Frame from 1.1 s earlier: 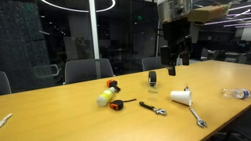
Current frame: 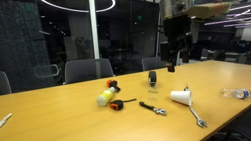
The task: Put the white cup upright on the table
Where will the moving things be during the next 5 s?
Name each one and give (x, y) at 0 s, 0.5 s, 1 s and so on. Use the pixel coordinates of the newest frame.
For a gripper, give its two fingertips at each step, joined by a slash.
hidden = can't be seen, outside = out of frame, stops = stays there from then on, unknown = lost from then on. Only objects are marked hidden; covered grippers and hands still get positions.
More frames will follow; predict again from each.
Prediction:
gripper: (185, 62)/(172, 71) (197, 52)/(180, 55) (220, 66)/(197, 65) (210, 80)/(190, 75) (200, 87)/(185, 78) (193, 94)/(182, 83) (190, 95)/(180, 83) (191, 96)/(181, 85) (190, 97)/(180, 86) (185, 96)/(179, 90) (180, 97)/(179, 96)

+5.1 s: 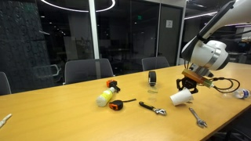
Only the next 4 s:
white paper cup: (182, 97) (196, 100) (207, 104) stops
gripper: (180, 97)/(178, 96) (189, 99)/(187, 99) (205, 93)/(202, 94) (216, 82)/(209, 87) (218, 76)/(204, 86) (211, 61)/(195, 69) (210, 41)/(190, 48) (223, 44)/(203, 47) (230, 47)/(211, 49)

